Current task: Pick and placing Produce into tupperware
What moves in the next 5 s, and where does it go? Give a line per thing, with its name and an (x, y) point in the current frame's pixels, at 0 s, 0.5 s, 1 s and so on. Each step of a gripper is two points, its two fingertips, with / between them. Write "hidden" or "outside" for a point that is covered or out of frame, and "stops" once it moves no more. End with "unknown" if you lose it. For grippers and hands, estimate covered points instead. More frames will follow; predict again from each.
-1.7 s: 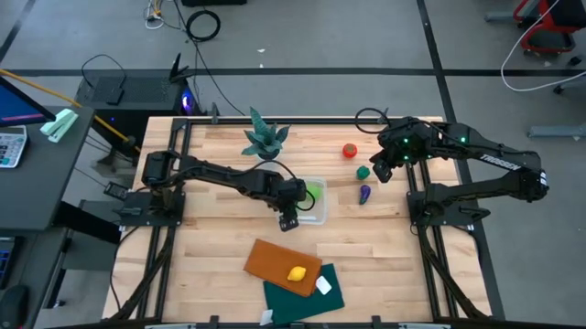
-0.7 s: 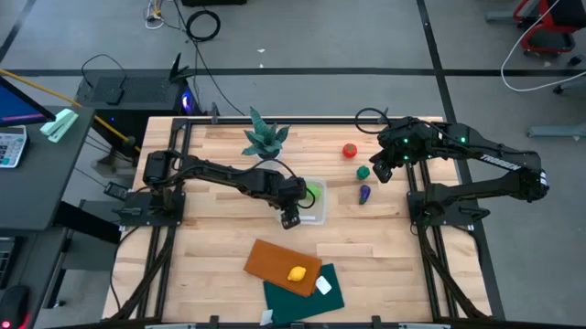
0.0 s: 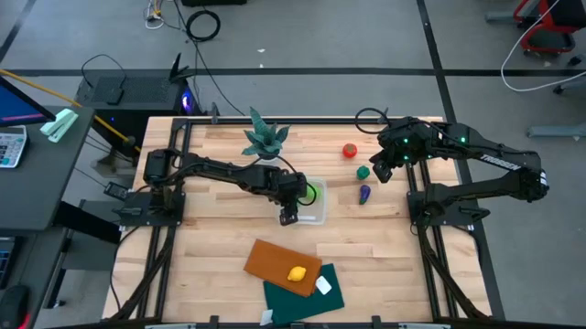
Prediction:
robot's left gripper: (295, 196)/(298, 210) (294, 199)/(296, 212) (293, 199)/(296, 213) (302, 194)/(305, 209) (302, 197)/(308, 210) (297, 219)/(305, 231) (296, 249)/(306, 258) (306, 272)/(313, 280) (298, 264)/(304, 274) stops
robot's right gripper: (370, 161)/(370, 161) (370, 160)/(370, 160) (370, 160)/(370, 160) (371, 161)/(371, 161) (383, 160)/(383, 160) (387, 164)/(387, 164) (391, 173)/(391, 173) stops

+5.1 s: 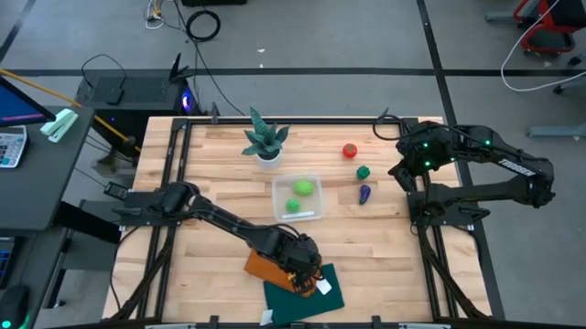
robot's left gripper: (300, 265)/(306, 278) (294, 267)/(302, 284) (295, 270)/(301, 285) (297, 275)/(302, 287) (297, 271)/(302, 282) (302, 264)/(307, 276) (316, 244)/(321, 256) (311, 212)/(317, 224) (305, 194)/(311, 205) (301, 199)/(307, 209) (306, 200)/(312, 210)

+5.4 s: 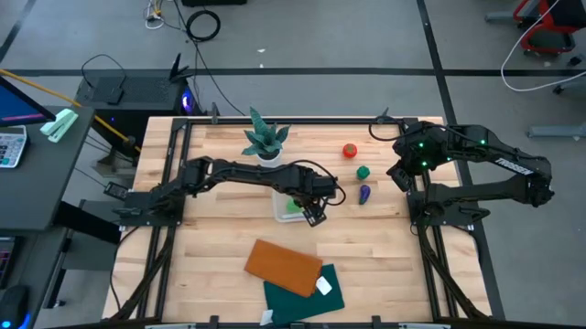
robot's left gripper: (307, 200)/(314, 210) (306, 202)/(312, 213) (306, 201)/(313, 213) (315, 198)/(320, 209) (289, 199)/(292, 208) (246, 187)/(250, 193) (236, 183)/(239, 188) (244, 173)/(246, 176) (243, 167)/(245, 170) stops
robot's right gripper: (387, 174)/(387, 174) (387, 174)/(387, 174) (387, 174)/(387, 174) (388, 173)/(388, 173) (391, 172)/(391, 172) (384, 166)/(384, 166) (363, 159)/(363, 159) (350, 154)/(351, 153) (342, 150)/(352, 145) (342, 153)/(356, 147) (342, 156)/(356, 151)

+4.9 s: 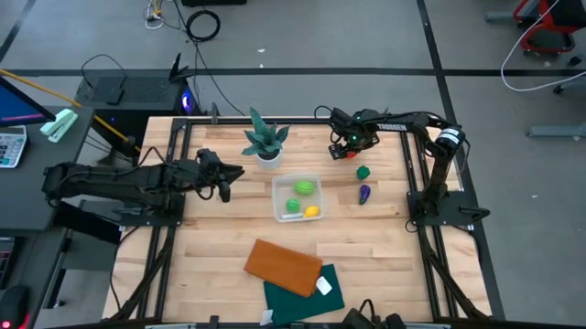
red tomato: (350, 151) (350, 151) (350, 148) (343, 157) (331, 177) (320, 188) (307, 191) (303, 195) (304, 198) stops
robot's right gripper: (342, 156)/(356, 151) (343, 155)/(354, 151) (343, 153)/(353, 149) (335, 150)/(345, 146) (326, 180)/(333, 173) (316, 200)/(321, 191) (304, 199)/(306, 188) (304, 205)/(305, 193) (305, 204)/(304, 192) (306, 208)/(305, 196) (306, 209)/(305, 195)

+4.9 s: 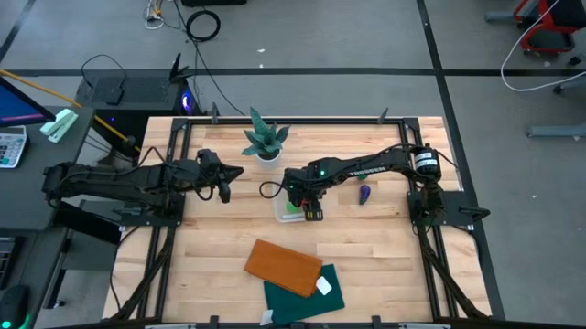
dark green bell pepper: (363, 173) (363, 173) (363, 173) (363, 173) (363, 173) (363, 173) (363, 173) (363, 173) (361, 170) (359, 168) (330, 176)
robot's right gripper: (306, 209)/(305, 196) (308, 209)/(307, 194) (315, 197)/(316, 182) (336, 180)/(342, 168) (360, 177)/(372, 170) (355, 173)/(370, 167) (353, 177)/(368, 170) (354, 176)/(366, 172) (355, 175)/(364, 172) (350, 177)/(359, 174) (330, 194)/(336, 189)

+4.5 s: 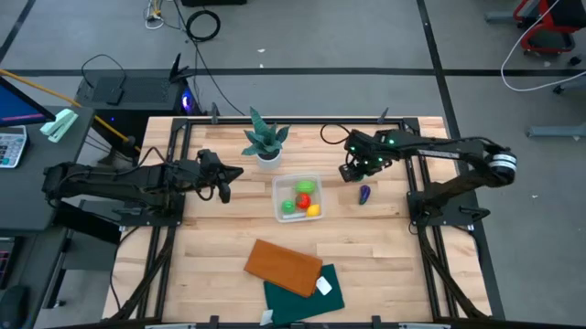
dark green bell pepper: (359, 168) (330, 176) (301, 183) (293, 187) (289, 189) (287, 191) hidden hidden hidden (284, 191) (284, 191)
robot's right gripper: (350, 177)/(359, 174) (330, 194)/(336, 189) (297, 190)/(300, 181) (288, 188)/(289, 177) (289, 193)/(289, 182) (284, 194)/(285, 183) (285, 198)/(285, 187) (286, 199)/(287, 189) (286, 201)/(287, 188) (296, 192)/(298, 179) (335, 180)/(343, 170)

